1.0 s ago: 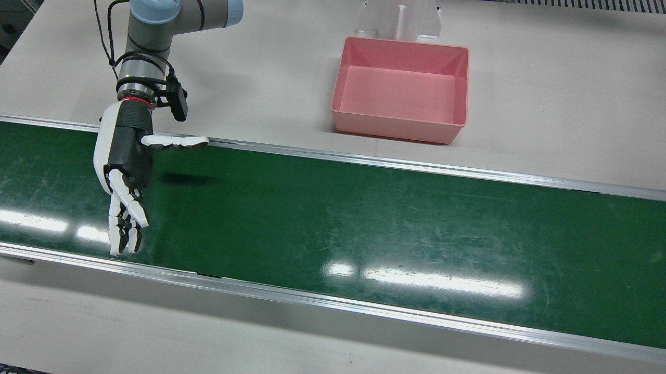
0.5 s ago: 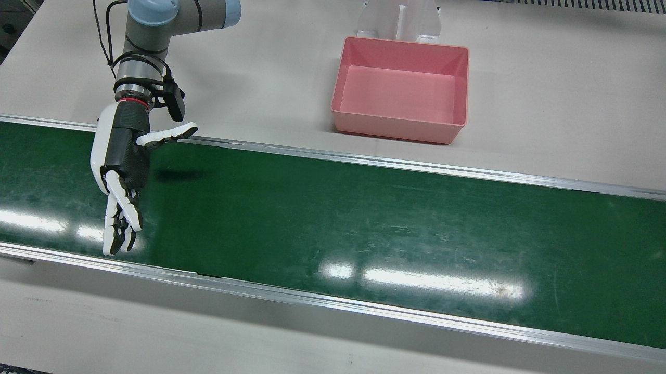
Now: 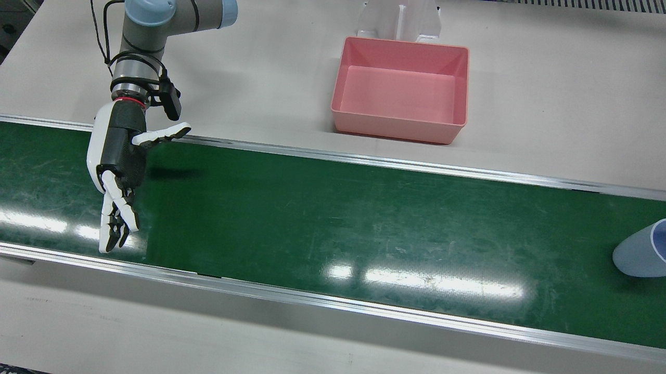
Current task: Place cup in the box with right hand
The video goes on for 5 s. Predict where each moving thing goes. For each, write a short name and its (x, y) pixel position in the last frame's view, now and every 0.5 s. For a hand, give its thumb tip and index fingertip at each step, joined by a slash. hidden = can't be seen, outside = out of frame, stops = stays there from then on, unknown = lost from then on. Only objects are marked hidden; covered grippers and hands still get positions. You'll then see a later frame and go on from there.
light blue plastic cup: (648, 247) (576, 236) (504, 225) (425, 215) (349, 205) (280, 196) (212, 187) (162, 178) (142, 161) (195, 121) (275, 80)
white and black robot hand: (189, 128)/(136, 230) (191, 130)/(140, 230) (194, 132)/(144, 231) (194, 132)/(144, 231) (193, 132)/(143, 231) (192, 132)/(142, 231) (191, 133)/(141, 232) (177, 142)/(140, 218) (175, 141)/(153, 193) (219, 98)/(206, 150) (292, 54)/(291, 105)

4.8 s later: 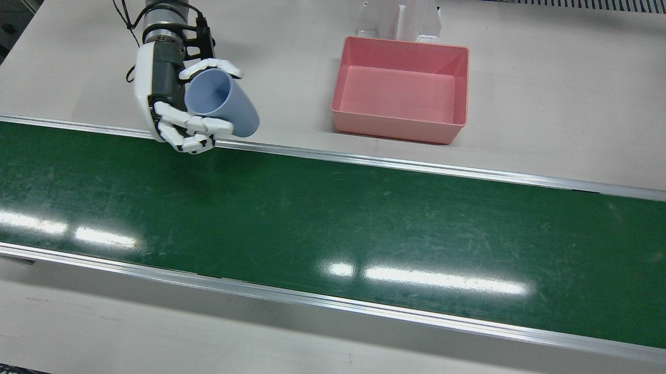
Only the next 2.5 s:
light blue plastic cup: (222, 102) (329, 59) (385, 65) (393, 97) (404, 106) (415, 115)
white and black robot hand: (240, 76)/(232, 129) (344, 32)/(350, 81) (402, 6)/(413, 62) (363, 14)/(362, 88) (276, 37)/(253, 129) (188, 60)/(145, 170)

